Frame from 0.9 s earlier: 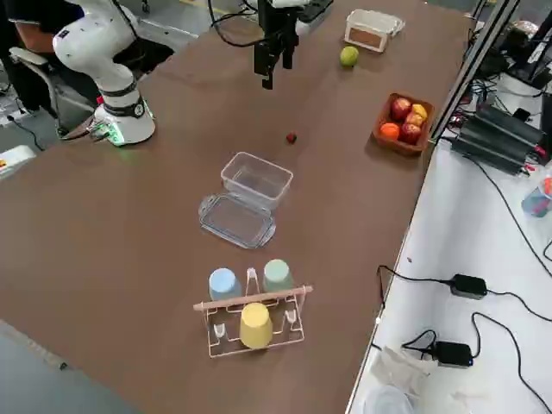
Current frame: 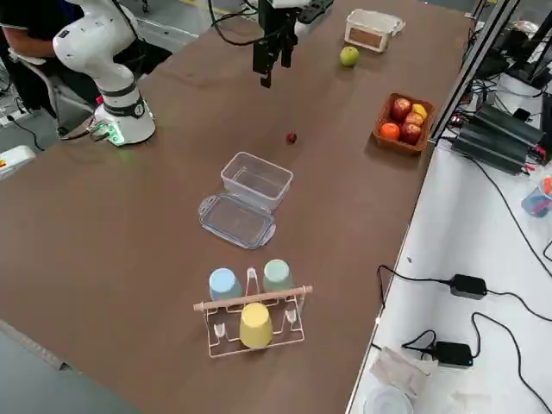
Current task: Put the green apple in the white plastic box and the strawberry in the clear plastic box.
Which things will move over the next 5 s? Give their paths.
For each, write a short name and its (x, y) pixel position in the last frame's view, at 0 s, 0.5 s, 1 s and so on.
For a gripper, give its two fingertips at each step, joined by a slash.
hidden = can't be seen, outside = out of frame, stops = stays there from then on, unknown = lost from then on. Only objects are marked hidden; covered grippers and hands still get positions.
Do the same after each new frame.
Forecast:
green apple: (349, 56) (349, 56) (349, 56) (349, 56) (349, 56) (353, 49) (362, 33) (371, 17) (379, 2) (376, 8) (372, 14)
left gripper: (266, 86)/(285, 66) (275, 105)/(293, 86) (285, 124)/(302, 106) (292, 140)/(307, 122) (287, 140)/(300, 126) (285, 141)/(295, 130) (285, 142)/(294, 133) stops
right gripper: outside outside outside (353, 38)/(361, 25) (351, 49)/(358, 37) (353, 50)/(359, 39) (362, 35)/(368, 25) (370, 20)/(377, 11) (379, 4)/(384, 0) (376, 11)/(379, 4) (374, 18)/(374, 9)

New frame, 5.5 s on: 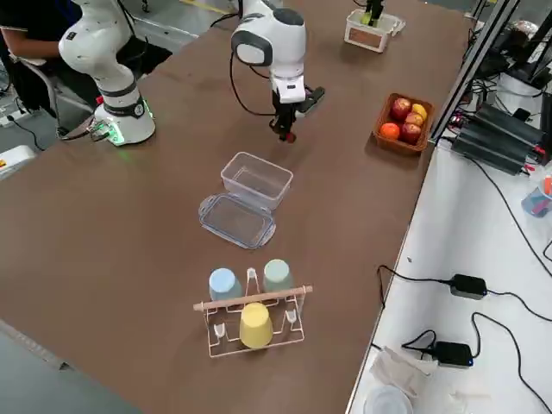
red strawberry: (291, 137) (272, 159) (263, 172) (256, 183) (253, 187) stops
left gripper: (285, 140)/(292, 134) (267, 163)/(274, 156) (259, 173)/(267, 165) (253, 181)/(264, 170) (257, 174)/(269, 160) (266, 158)/(280, 142) (276, 141)/(292, 123) (274, 113)/(294, 95) (273, 99)/(294, 80) (274, 95)/(294, 76) (275, 91)/(295, 72)
right gripper: (372, 24)/(369, 13) (375, 13)/(380, 4) outside outside outside outside outside outside outside outside outside

